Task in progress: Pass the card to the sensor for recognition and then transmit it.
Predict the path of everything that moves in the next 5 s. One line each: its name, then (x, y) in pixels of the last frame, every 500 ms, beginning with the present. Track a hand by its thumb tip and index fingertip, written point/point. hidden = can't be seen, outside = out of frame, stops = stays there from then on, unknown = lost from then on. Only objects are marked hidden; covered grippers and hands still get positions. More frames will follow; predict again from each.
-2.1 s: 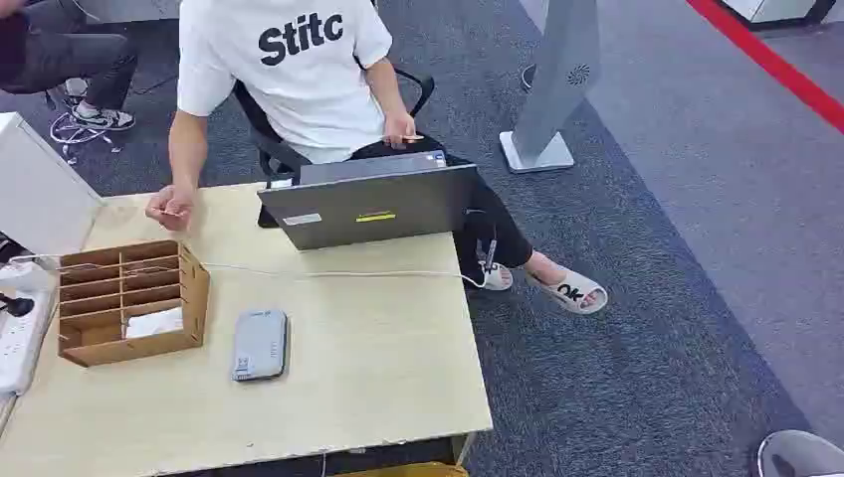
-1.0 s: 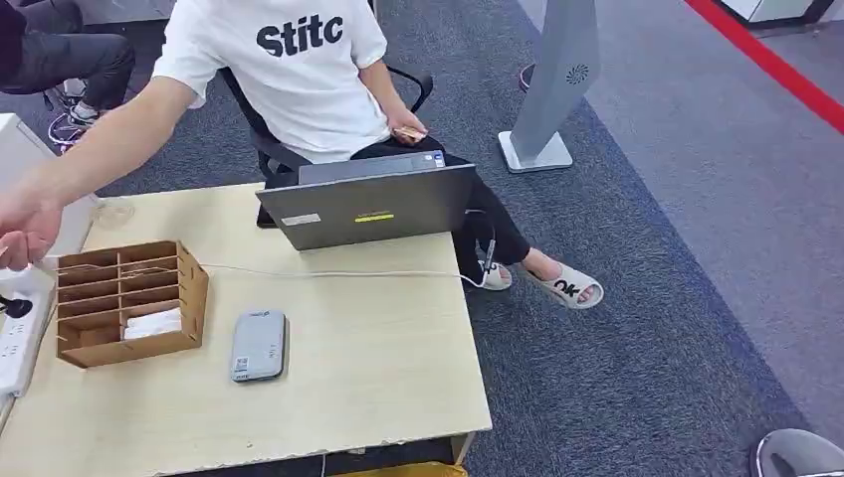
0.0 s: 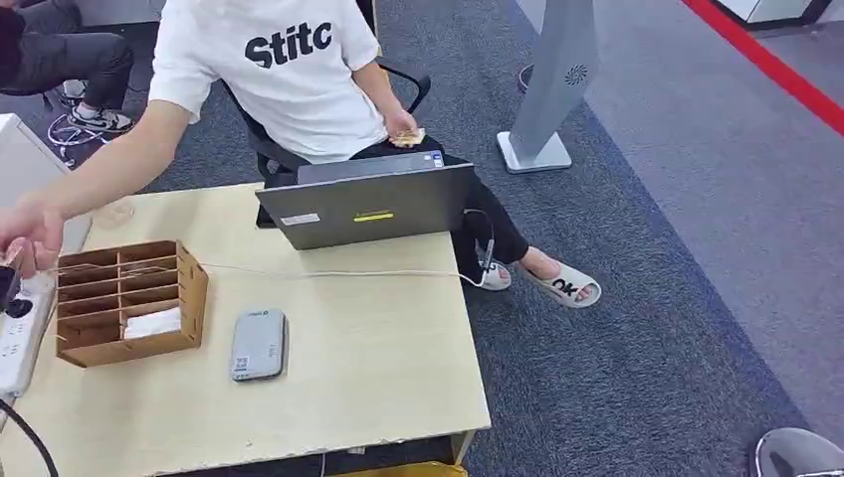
tan printed card: (13, 258) (19, 266) (39, 274) (119, 288) (209, 301) (211, 319) (214, 329) (218, 339) (221, 344) (215, 343) (172, 310)
tan printed card: (407, 137) (401, 131) hidden (202, 159) (103, 315) hidden hidden (136, 341) stops
five-fingered robot hand: outside outside outside (112, 293)/(105, 279) (204, 305)/(200, 291) (206, 323)/(203, 308) (210, 332)/(207, 317) (214, 341)/(211, 325) (216, 348)/(214, 333) (210, 346)/(209, 331) (166, 313)/(164, 299)
human hand on the left: (4, 245)/(13, 266) (20, 239)/(37, 273) (212, 111)/(211, 126) (190, 149)/(187, 163) (99, 309)/(94, 325) (135, 320)/(116, 347) (143, 279)/(124, 296) (152, 238)/(132, 245) (172, 223)/(154, 229) (217, 198)/(203, 205) (226, 201)/(215, 211)
human hand on the right: (414, 130)/(406, 142) (406, 127)/(397, 139) (336, 110)/(334, 120) (333, 118)/(332, 130) (380, 122)/(375, 134) (389, 124)/(385, 137) (392, 117)/(389, 130) (394, 109)/(393, 123) (381, 109)/(377, 122) (363, 123)/(358, 135) (360, 139)/(354, 148)
background person's hand: outside (87, 33)/(91, 42) (88, 72)/(89, 82) (79, 100)/(75, 108) (77, 96)/(72, 105) (79, 88)/(75, 97) (82, 90)/(78, 99) (84, 92)/(80, 101) stops

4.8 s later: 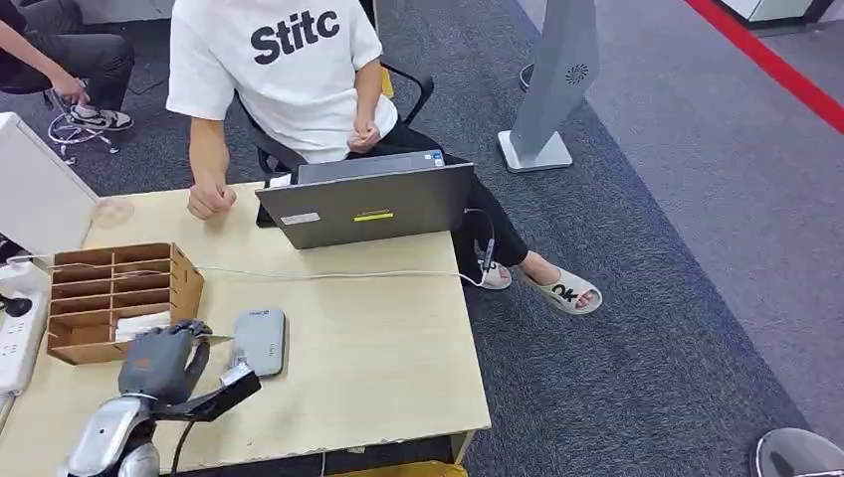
tan printed card: (208, 339) (117, 266) (58, 246) (70, 233) hidden hidden hidden hidden hidden hidden (372, 140)
five-fingered robot hand: (203, 341)/(203, 327) (109, 271)/(105, 258) (51, 254)/(50, 240) (67, 260)/(58, 227) (97, 273)/(69, 219) (130, 287)/(81, 213) (172, 334)/(151, 238) (169, 348)/(157, 256) (152, 349)/(134, 273) (146, 357)/(135, 286) (141, 363)/(134, 297)
human hand on the left: (229, 202)/(218, 211) (222, 200)/(211, 212) (42, 229)/(82, 258) (64, 229)/(60, 247) (190, 190)/(187, 206) (342, 142)/(351, 156) (377, 133)/(387, 147) (378, 133)/(389, 149) (378, 134)/(389, 150) (378, 134)/(389, 150) (202, 205)/(174, 220)
human hand on the right: (356, 138)/(352, 148) (365, 140)/(356, 149) (363, 140)/(352, 150) (363, 140)/(353, 150) (368, 136)/(364, 147) (376, 131)/(377, 143) (379, 130)/(385, 142) (380, 132)/(386, 144) (380, 132)/(386, 144) (380, 132)/(386, 144) (375, 133)/(370, 143)

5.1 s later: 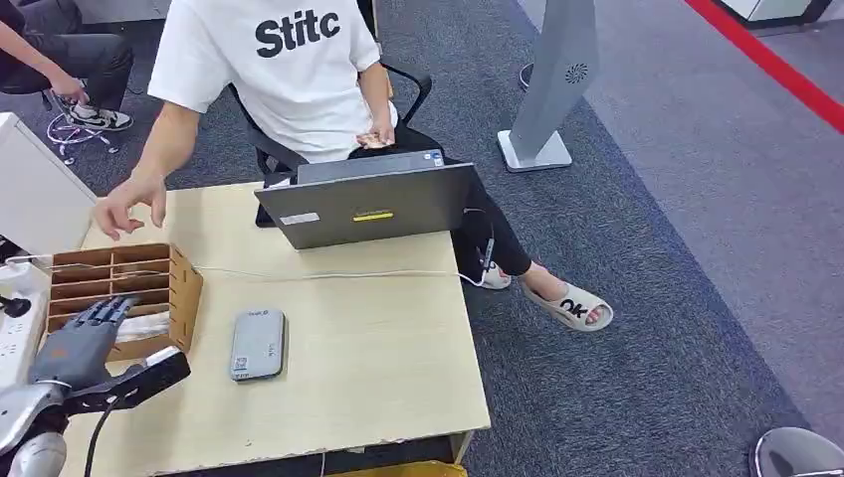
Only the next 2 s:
tan printed card: (133, 337) (127, 341) (127, 341) (127, 283) (99, 273)
five-fingered robot hand: (140, 364)/(133, 299) (119, 347)/(121, 329) (119, 347)/(121, 328) (115, 286)/(105, 270) (84, 279)/(75, 265)
human hand on the left: (158, 223)/(120, 237) (141, 245)/(111, 254) (137, 246)/(111, 256) (137, 242)/(113, 250) (78, 256)/(111, 277)

